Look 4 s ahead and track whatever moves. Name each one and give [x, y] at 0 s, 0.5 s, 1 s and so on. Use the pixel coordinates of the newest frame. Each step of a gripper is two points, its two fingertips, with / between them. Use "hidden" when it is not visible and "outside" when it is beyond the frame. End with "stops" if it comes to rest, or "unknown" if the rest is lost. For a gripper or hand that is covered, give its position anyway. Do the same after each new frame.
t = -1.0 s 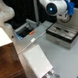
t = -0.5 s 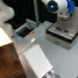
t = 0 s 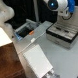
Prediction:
gripper: [70, 8]/outside [70, 7]/outside [66, 9]/outside [62, 12]/[65, 1] [57, 17]/[62, 7] [52, 24]/[57, 15] [48, 31]/[53, 24] [46, 35]/[51, 28] [44, 35]/[50, 28]

